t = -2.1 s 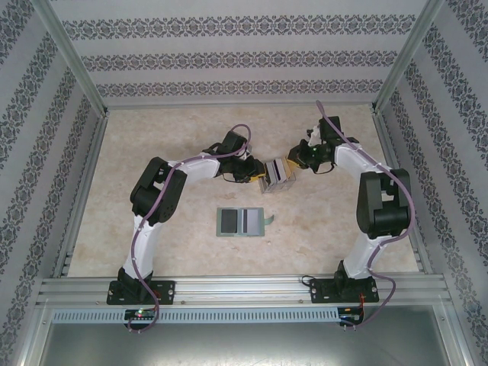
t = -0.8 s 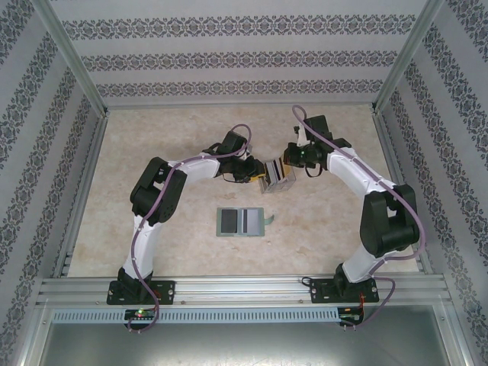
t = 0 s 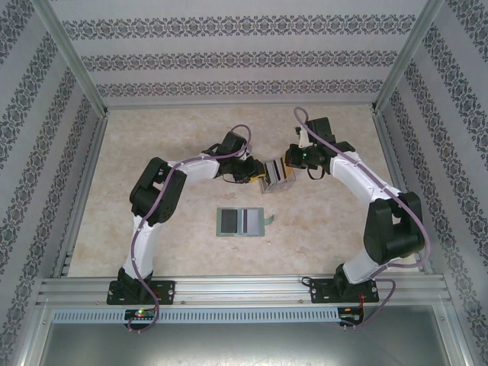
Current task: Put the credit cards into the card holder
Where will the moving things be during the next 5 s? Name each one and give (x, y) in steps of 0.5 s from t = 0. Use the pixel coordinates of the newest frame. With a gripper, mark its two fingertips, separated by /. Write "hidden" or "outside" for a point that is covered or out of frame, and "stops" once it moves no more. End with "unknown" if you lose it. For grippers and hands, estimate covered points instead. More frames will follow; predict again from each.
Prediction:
orange card with black stripe: (288, 168) (291, 169) (298, 168) (281, 194) (268, 211) (262, 216) (262, 217) (261, 217) (257, 213) (254, 210) (250, 210)
robot's left gripper: (260, 177)/(264, 175) (260, 177)/(264, 175) (258, 179)/(263, 175) (247, 181)/(254, 177) (224, 205)/(234, 201) (218, 214)/(228, 211) stops
robot's right gripper: (288, 159)/(288, 159) (292, 160)/(292, 160) (299, 159)/(299, 159) (286, 180)/(286, 180) (267, 208)/(267, 208) (264, 210)/(264, 210) (265, 210)/(266, 210) (263, 210)/(263, 210) (260, 207)/(260, 207) (254, 202)/(254, 202) (251, 204)/(251, 204)

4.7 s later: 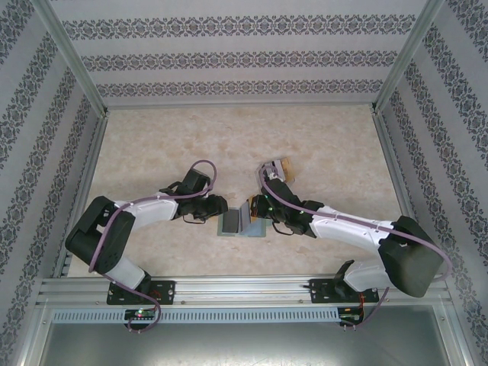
orange card with black stripe: (252, 210) (248, 210) (247, 214) (246, 218) (246, 222) (244, 221) (243, 219) (242, 219) (242, 219) (241, 220) (239, 220)
robot's right gripper: (253, 204)/(254, 204) (250, 203)/(250, 203) (257, 202)/(257, 202) (251, 207)/(251, 207) (247, 216)/(247, 216) (244, 215)/(244, 215) (242, 214)/(243, 214) (245, 212)/(245, 212) (242, 212)/(242, 212) (243, 214)/(243, 214) (238, 214)/(238, 214)

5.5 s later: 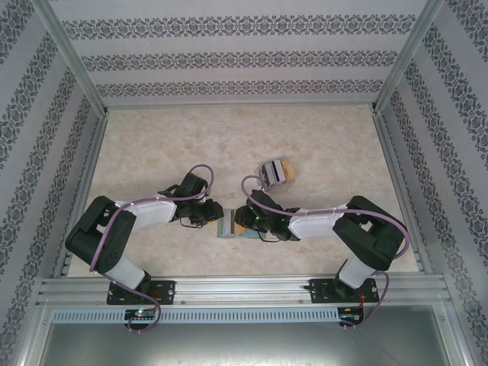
robot's left gripper: (217, 219)/(223, 216) (217, 219)/(222, 217) (217, 219)/(224, 216) (219, 219)/(224, 216) (219, 219)/(225, 216) (219, 218)/(224, 216) (216, 214)/(223, 212) (228, 220)/(232, 218) (228, 219)/(233, 218) (230, 198)/(238, 195) (227, 196)/(238, 192)
robot's right gripper: (237, 216)/(243, 219) (239, 217)/(248, 219) (243, 220)/(250, 221) (239, 222)/(242, 222) (235, 221)/(238, 222) (234, 221)/(238, 222) (243, 222)/(245, 222) (245, 223)/(247, 223) (258, 221)/(261, 221) (267, 175)/(275, 175) (265, 176)/(273, 174)

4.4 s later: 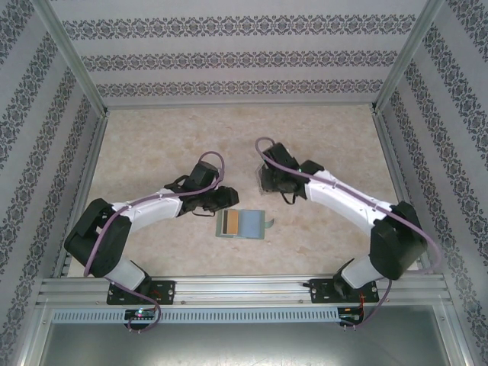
black VIP card: (265, 175) (264, 176) (264, 176) (265, 176) (264, 174) (262, 171) (261, 171) (259, 181) (247, 176) (243, 180) (235, 199)
robot's left gripper: (229, 203)/(237, 201) (228, 196)/(238, 192) (225, 195)/(236, 190) (224, 195)/(235, 190) (224, 196)/(235, 191) (224, 196)/(235, 191) (225, 195)/(235, 190) (230, 184)/(239, 175) (238, 180)/(243, 172) (241, 179)/(241, 179) (228, 196)/(228, 196)
robot's right gripper: (267, 181)/(274, 181) (265, 177)/(274, 174) (265, 176)/(273, 173) (271, 174)/(277, 171) (273, 173)/(275, 172) (276, 171)/(276, 171) (273, 168)/(273, 168) (264, 181)/(265, 181) (253, 177)/(253, 177) (254, 181)/(254, 181) (249, 202)/(253, 203)

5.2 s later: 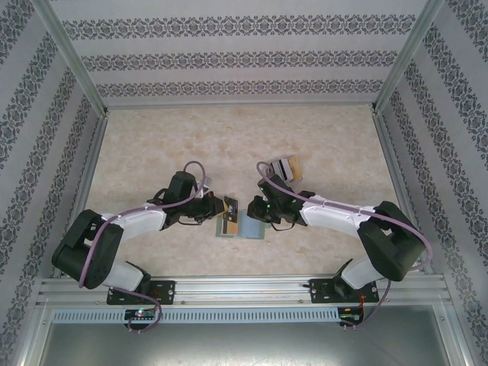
black VIP card: (230, 210) (233, 218) (234, 219) (235, 219) (238, 220) (242, 221) (248, 222) stops
robot's left gripper: (227, 209)/(227, 209) (230, 220)/(230, 220) (229, 221)/(230, 221) (231, 220)/(232, 220) (236, 220)/(236, 220) (237, 222)/(237, 222) (244, 223)/(246, 222) (239, 225)/(245, 222) (242, 225)/(248, 223) (230, 209)/(241, 207) (236, 192)/(248, 187)
robot's right gripper: (250, 212)/(253, 213) (262, 222)/(266, 222) (262, 222)/(266, 222) (263, 222)/(266, 222) (263, 222)/(266, 222) (263, 222)/(266, 222) (262, 222)/(266, 222) (262, 222)/(266, 222) (262, 222)/(266, 222) (265, 206)/(272, 207) (286, 171)/(294, 172)

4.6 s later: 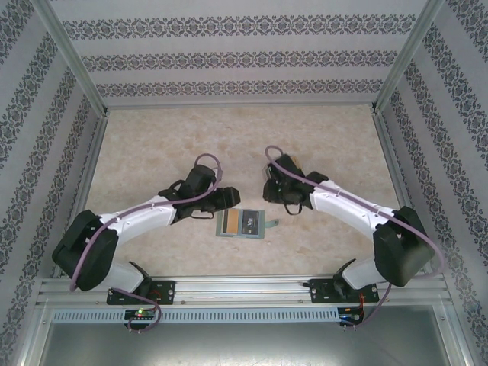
robot's left gripper: (227, 202)/(239, 199) (239, 190)/(252, 185) (252, 179)/(264, 172) (259, 178)/(271, 170) (261, 178)/(269, 172) (262, 178)/(270, 172) (262, 178)/(270, 172) (262, 178)/(270, 172) (262, 177)/(270, 172) (244, 176)/(254, 171) (218, 215)/(230, 210)
robot's right gripper: (268, 194)/(276, 195) (287, 170)/(295, 171) (282, 166)/(291, 165) (283, 168)/(292, 166) (284, 168)/(293, 166) (285, 167)/(294, 165) (286, 166)/(290, 165) (288, 163)/(290, 163) (288, 161)/(289, 161) (288, 187)/(288, 187) (267, 211)/(267, 211)

